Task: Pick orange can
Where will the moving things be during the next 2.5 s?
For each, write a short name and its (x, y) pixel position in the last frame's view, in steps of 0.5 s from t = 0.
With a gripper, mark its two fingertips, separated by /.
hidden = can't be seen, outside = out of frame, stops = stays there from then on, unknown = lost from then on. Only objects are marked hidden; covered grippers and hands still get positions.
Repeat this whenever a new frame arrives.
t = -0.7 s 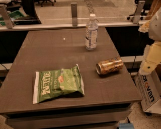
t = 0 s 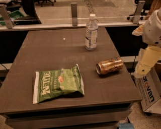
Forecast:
orange can: (110, 66) (110, 66) (110, 66) (110, 66) (109, 64) (108, 61)
robot gripper: (133, 34)/(138, 76) (118, 40)/(125, 81) (107, 46)/(116, 83) (106, 51)/(114, 82) (107, 53)/(113, 77) (108, 53)/(112, 71)

